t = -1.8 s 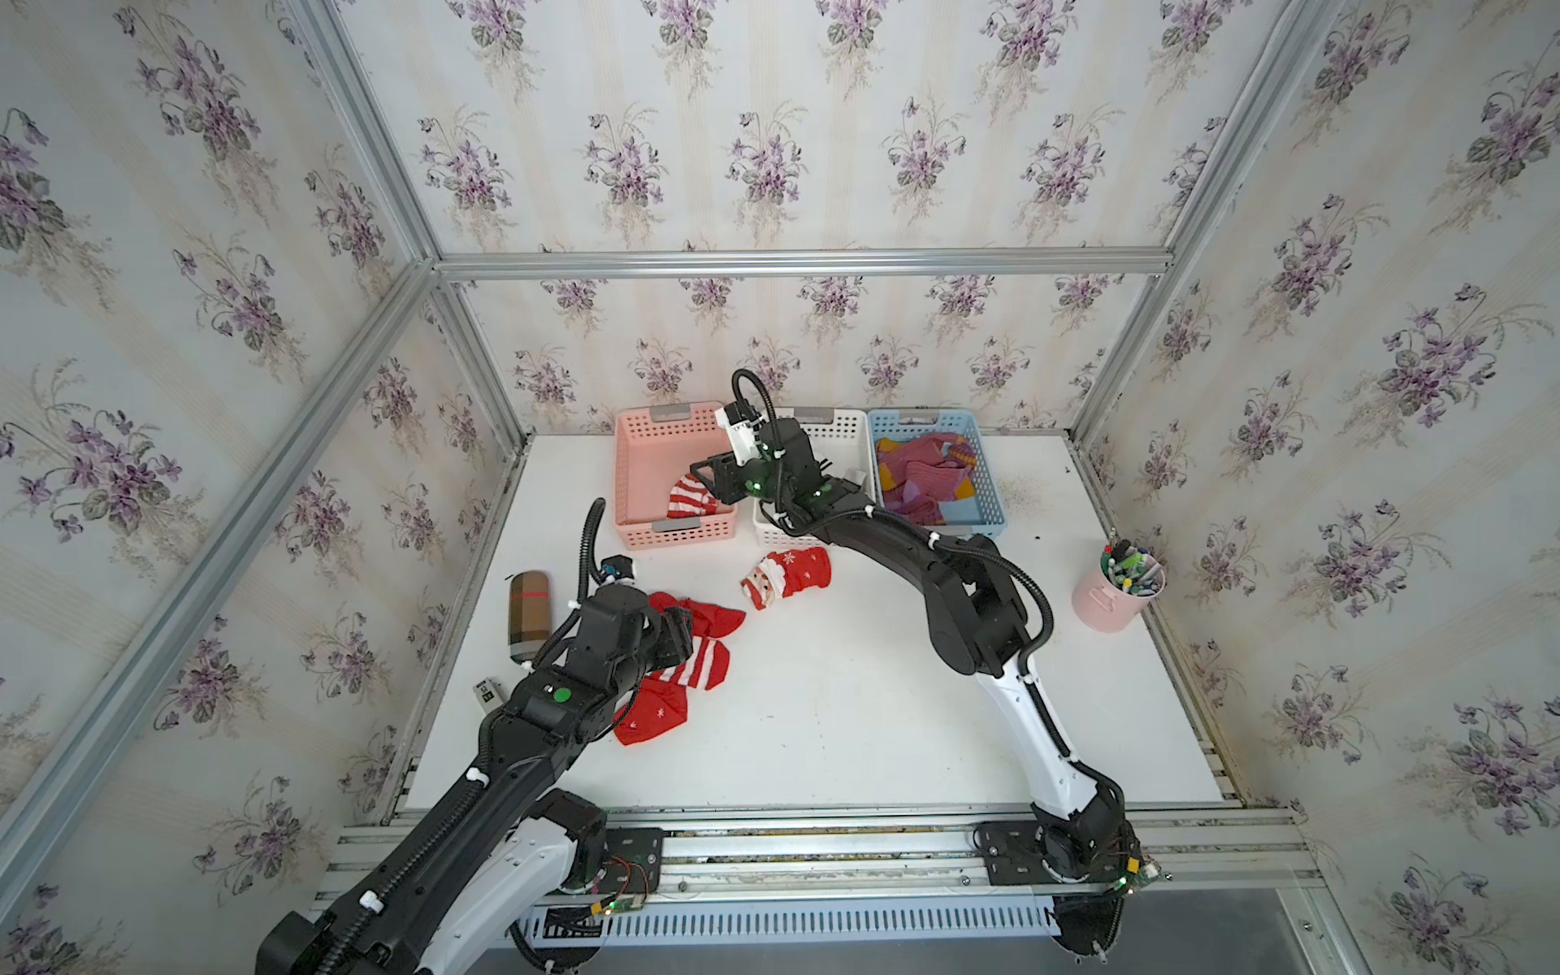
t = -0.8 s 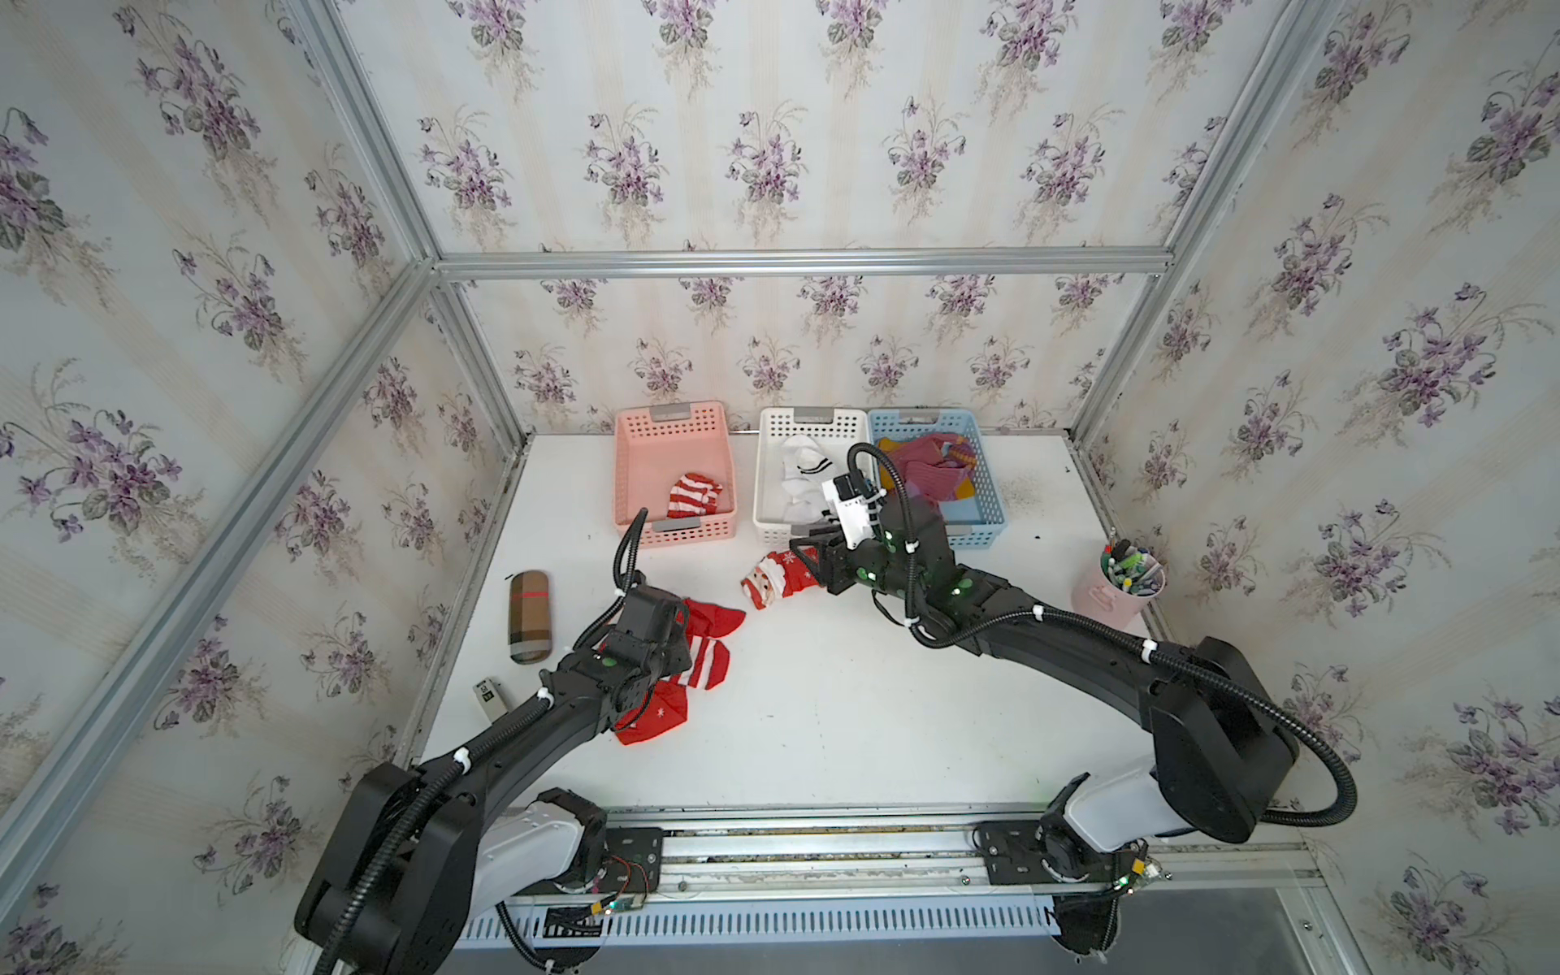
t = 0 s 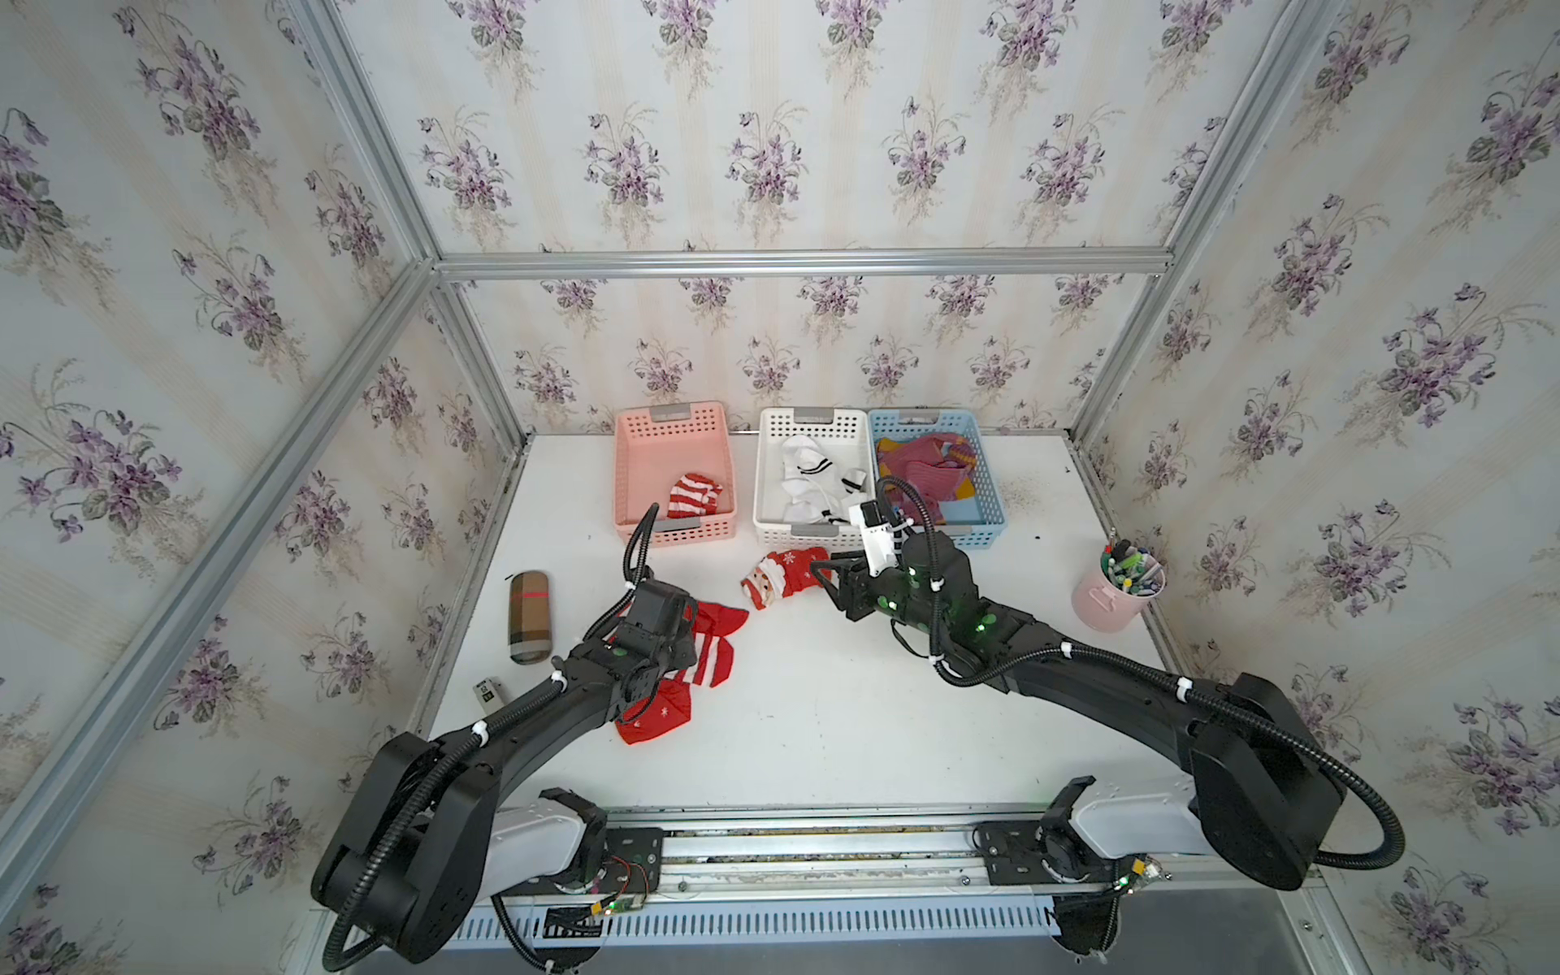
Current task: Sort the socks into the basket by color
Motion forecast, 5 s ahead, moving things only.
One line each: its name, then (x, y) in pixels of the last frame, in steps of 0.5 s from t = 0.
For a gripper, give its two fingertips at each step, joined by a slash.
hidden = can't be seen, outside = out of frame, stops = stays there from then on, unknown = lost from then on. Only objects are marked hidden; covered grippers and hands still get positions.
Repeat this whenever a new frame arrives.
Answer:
red and white striped sock: (697, 658) (699, 627) (702, 591) (712, 539) (719, 470) (699, 440) (685, 463) stops
left gripper: (678, 658)/(670, 661) (674, 635)/(667, 637) (680, 601)/(673, 604) (700, 544)/(692, 546) (712, 466)/(704, 468) (694, 430)/(682, 434) (688, 449)/(661, 456) (695, 522)/(666, 527) (699, 571)/(670, 576) (701, 612)/(672, 617) (698, 634)/(669, 639)
right gripper: (809, 565)/(831, 602) (817, 567)/(839, 604) (827, 570)/(846, 608) (839, 575)/(858, 615) (851, 584)/(871, 625) (859, 594)/(878, 633) (859, 597)/(878, 636) (845, 599)/(864, 638) (818, 597)/(836, 632) (787, 594)/(803, 623) (765, 588)/(778, 615)

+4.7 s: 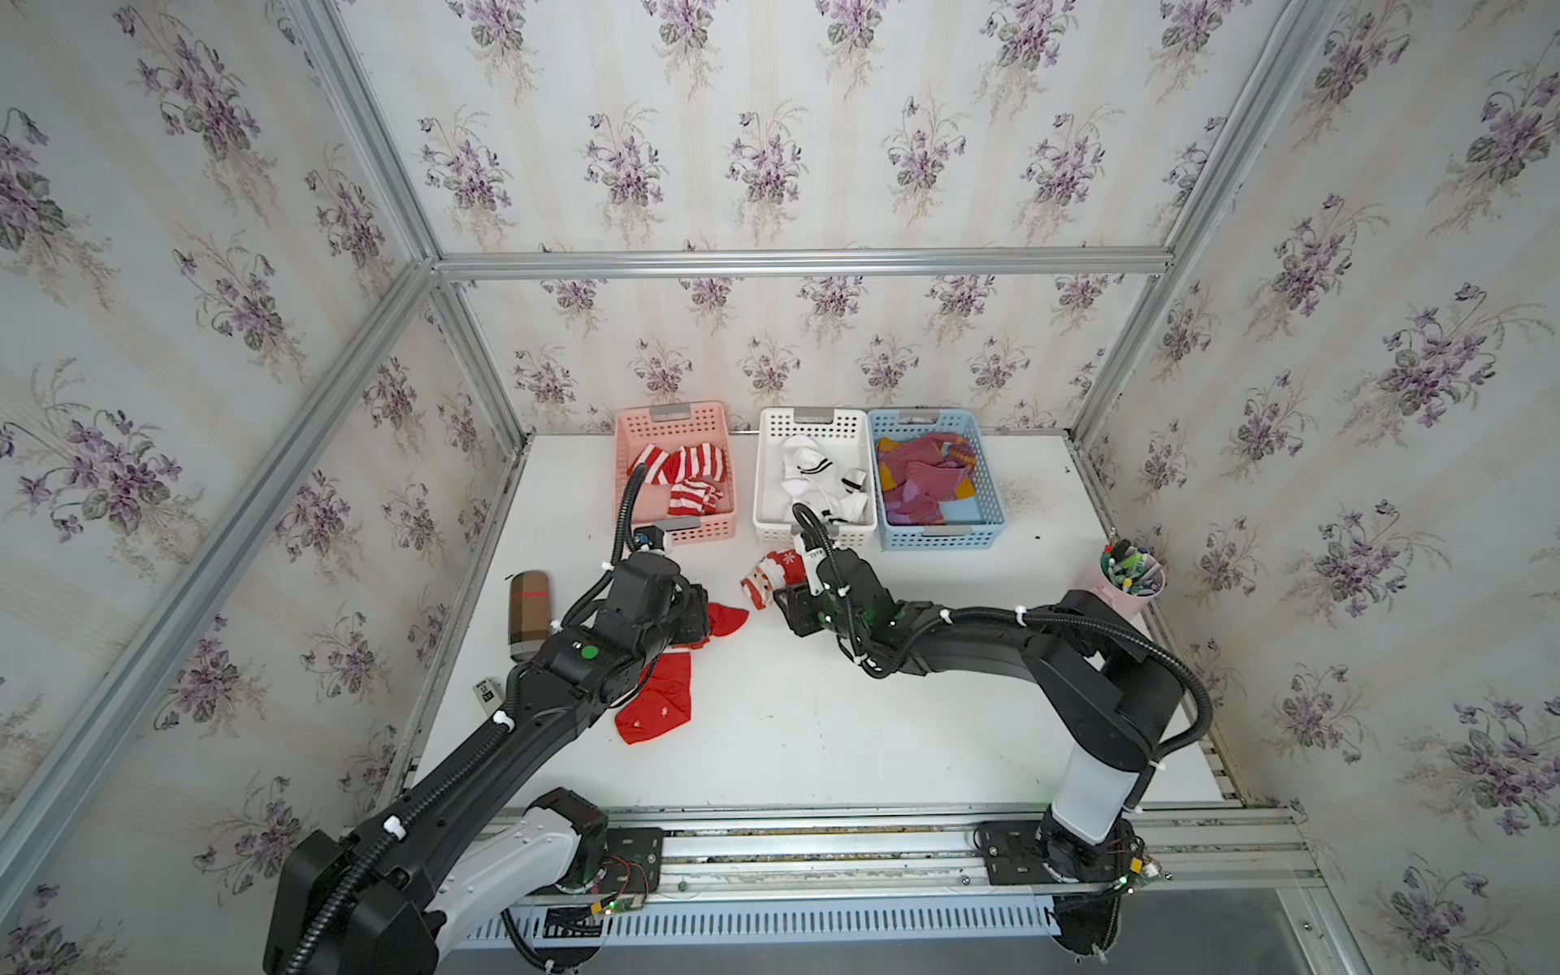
red Santa pattern sock: (787, 575) (787, 575) (787, 575) (757, 546) (727, 517) (697, 487) (691, 493) (684, 499) stops
left gripper: (702, 631)/(673, 636) (695, 636)/(665, 641) (690, 639)/(661, 643) (687, 641)/(658, 646) (685, 643)/(656, 648) (682, 646)/(653, 651) (682, 648)/(653, 653) (681, 651)/(652, 656) (680, 653)/(651, 658) (684, 662)/(655, 666) (695, 657)/(665, 662)
right gripper: (773, 592)/(787, 619) (758, 585)/(770, 612) (763, 590)/(768, 600) (739, 553)/(744, 563) (716, 517)/(721, 526) (692, 480)/(697, 490) (687, 482)/(695, 498) (681, 483)/(692, 506) (675, 485)/(690, 514) (711, 500)/(727, 531) (754, 528)/(774, 563)

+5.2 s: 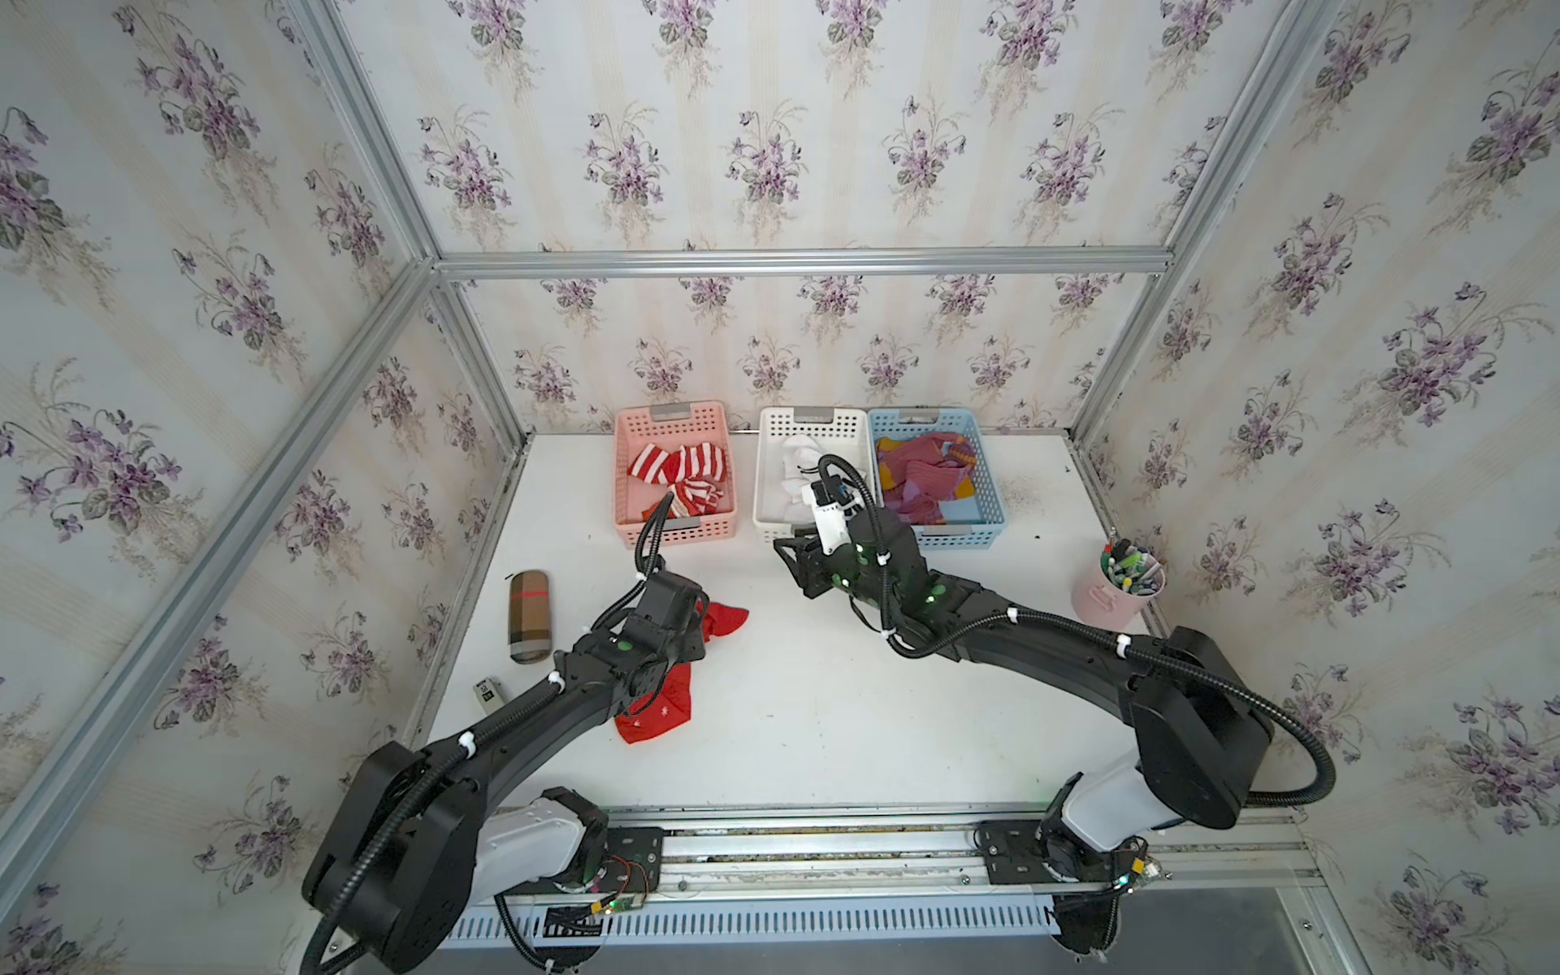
long red sock: hidden hidden (614, 661) (615, 661) (621, 659) (633, 645) (664, 590) (711, 493) (692, 455) (689, 463) (685, 473)
left gripper: (700, 651)/(670, 656) (703, 639)/(675, 640) (700, 636)/(676, 634) (689, 636)/(680, 636) (686, 633)/(677, 633) (682, 612)/(673, 612) (690, 560)/(681, 560) (718, 459)/(709, 460) (702, 413)/(692, 416) (681, 423)/(663, 428) (658, 430)/(633, 437)
right gripper: (773, 541)/(795, 578) (796, 557)/(815, 595) (809, 568)/(829, 607) (810, 568)/(829, 607) (812, 571)/(832, 610) (816, 573)/(835, 612) (825, 573)/(844, 615) (842, 577)/(861, 621) stops

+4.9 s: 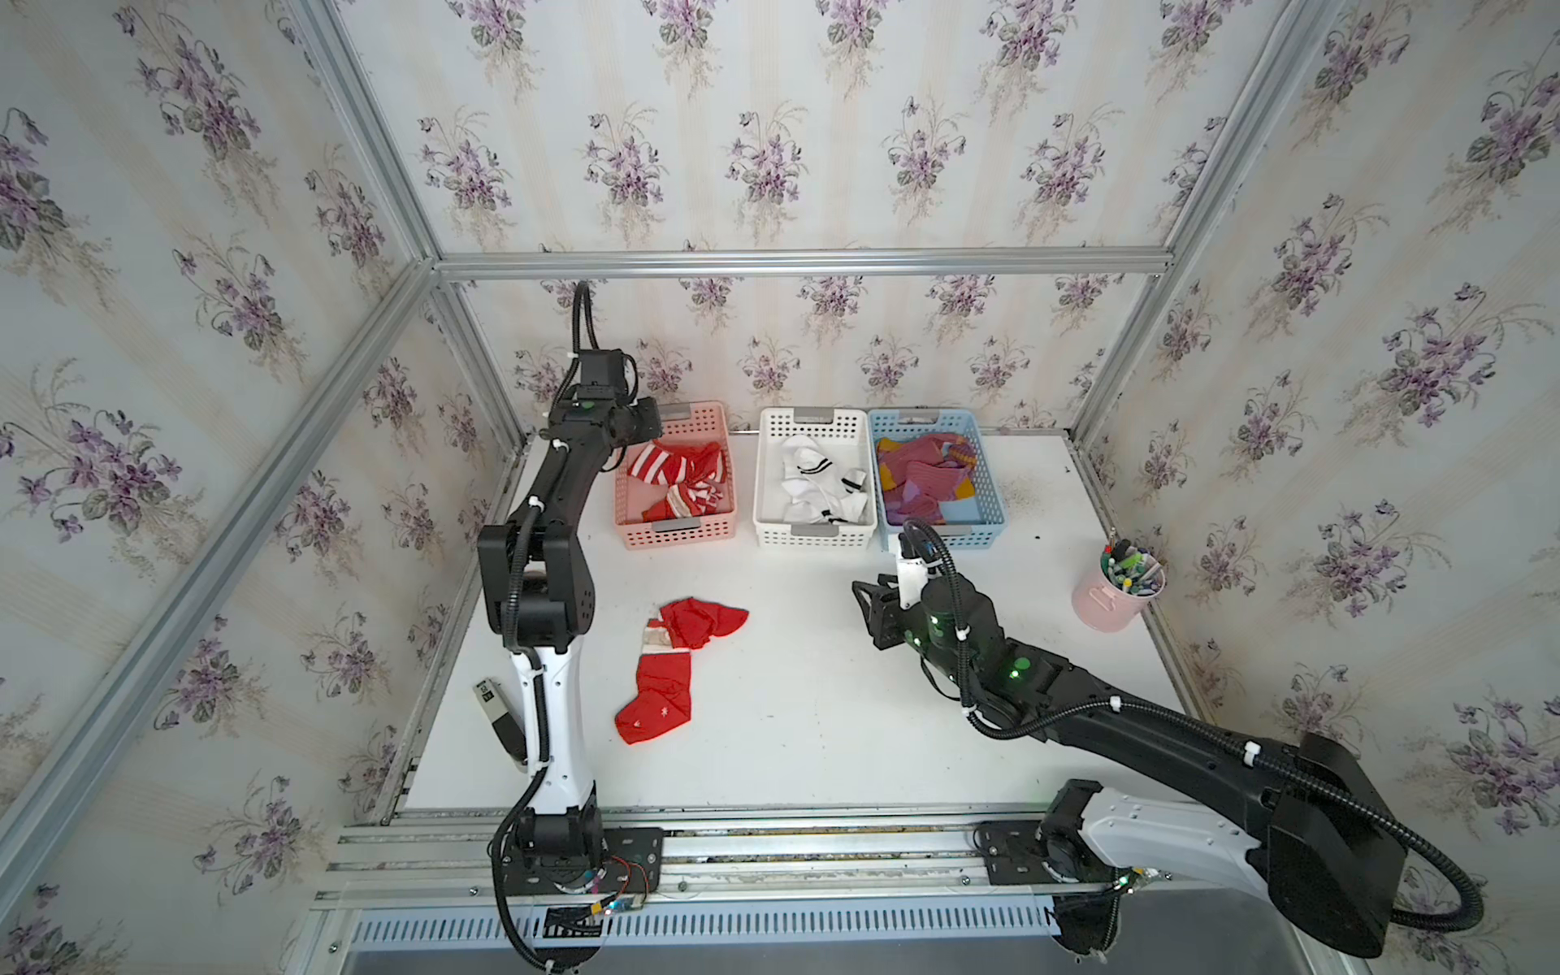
short red sock: (702, 619) (702, 619) (702, 619) (702, 619) (702, 619) (702, 619) (702, 619) (701, 618) (697, 613) (693, 600) (695, 545)
left gripper: (658, 427)/(634, 434) (658, 441)/(631, 448) (673, 499)/(645, 505) (687, 557)/(658, 562) (692, 614)/(663, 619) (684, 637)/(654, 642) (677, 642)/(648, 646) stops
right gripper: (851, 583)/(868, 626) (846, 583)/(863, 624) (839, 588)/(857, 629) (832, 594)/(851, 634) (821, 602)/(843, 641) (783, 612)/(808, 646) (724, 632)/(750, 656) (705, 621)/(725, 644) (709, 607)/(720, 623) (711, 583)/(715, 592) (711, 522)/(716, 532)

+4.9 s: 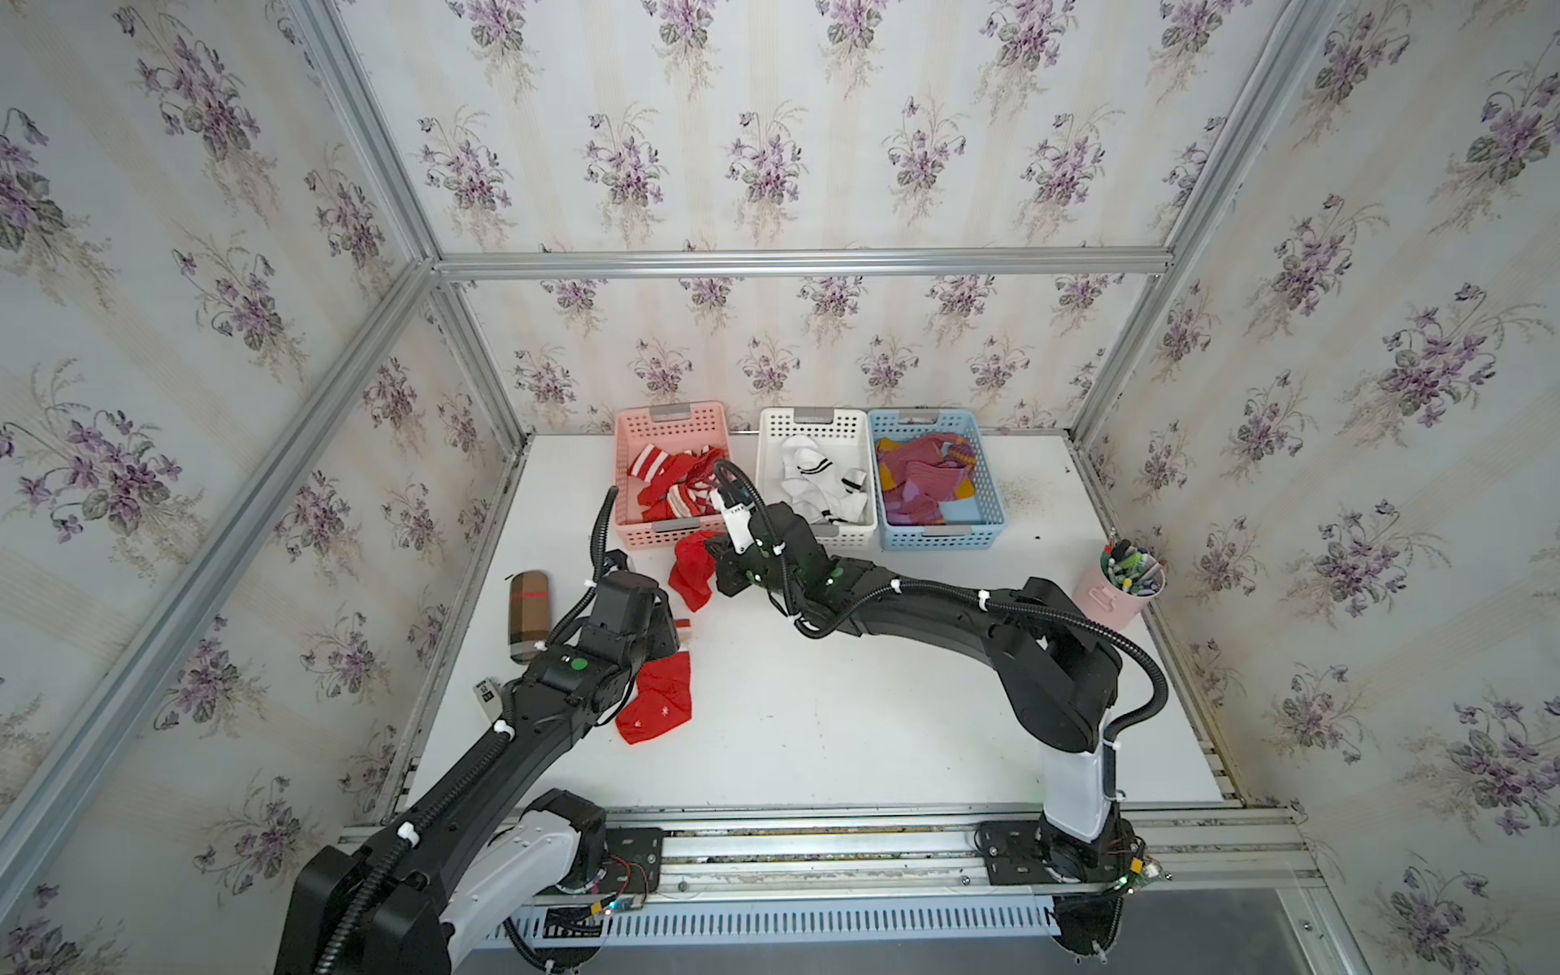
short red sock: (695, 568) (695, 483) (698, 469) stops
right gripper: (709, 546)/(714, 556) (717, 456)/(721, 466) (715, 446)/(718, 456) (709, 436)/(712, 445) (701, 425)/(706, 434) (692, 429)/(701, 444) (713, 422)/(721, 443) (725, 437)/(732, 459) (728, 445)/(734, 466) stops

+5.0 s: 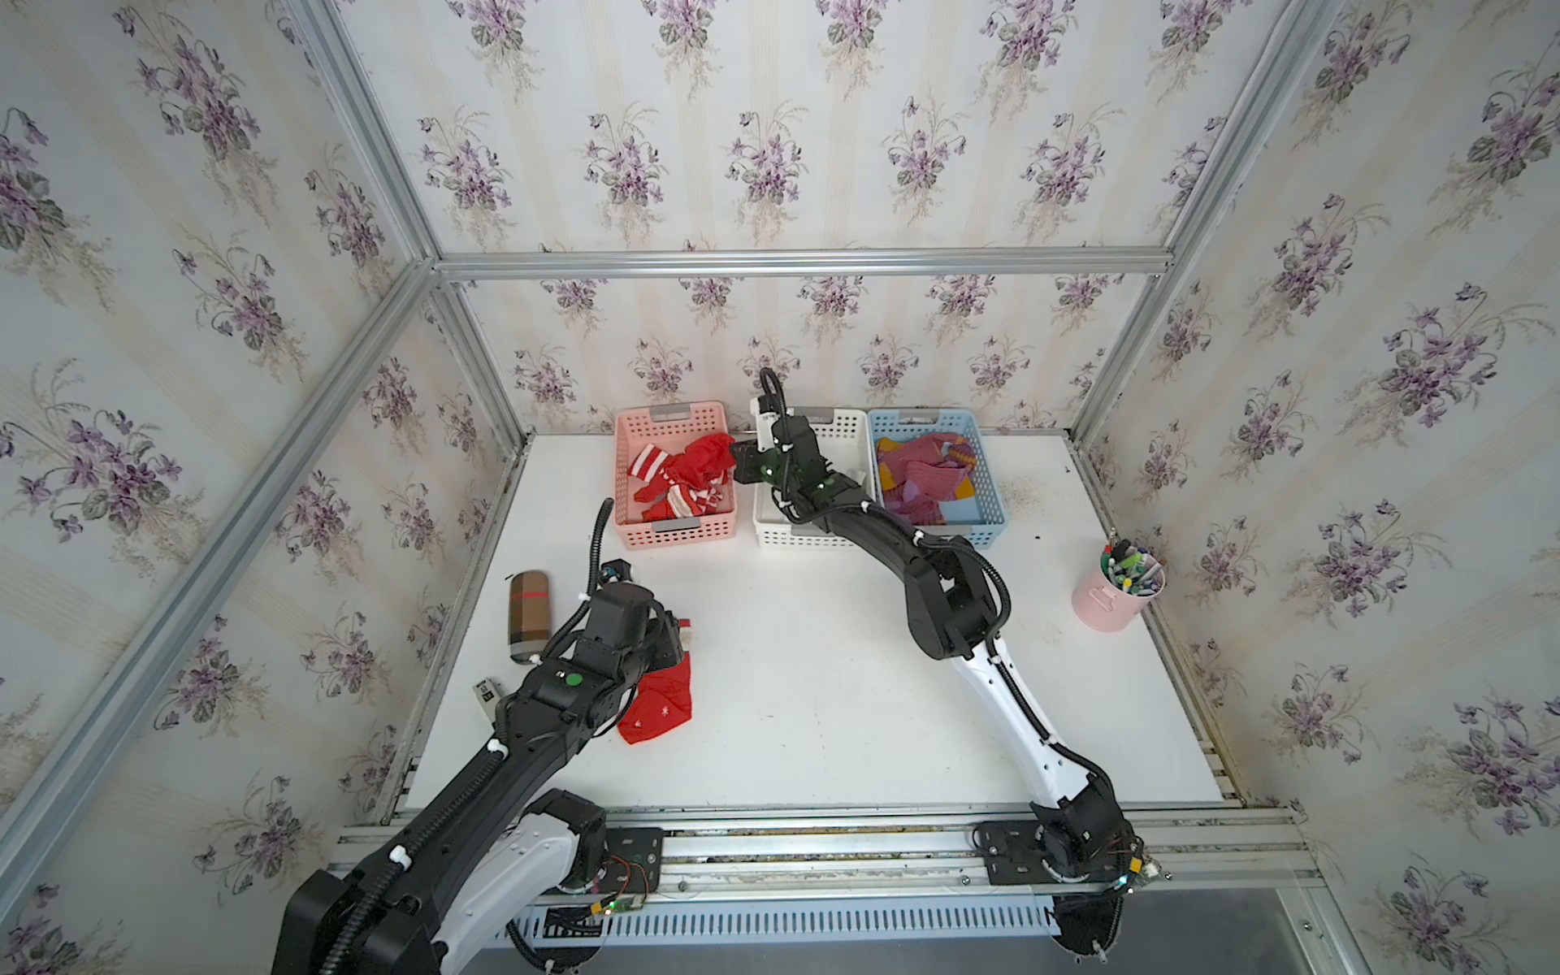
short red sock: (702, 458) (702, 453) (702, 447) (688, 468) (685, 477) stops
right gripper: (731, 448)/(734, 458) (716, 432)/(718, 442) (700, 415)/(703, 425) (683, 459)/(690, 472) (684, 490)/(695, 507) (695, 495)/(703, 514) (686, 477)/(697, 496) (682, 479)/(698, 498) (686, 486)/(702, 507) (706, 497)/(721, 521) (745, 514)/(762, 543)

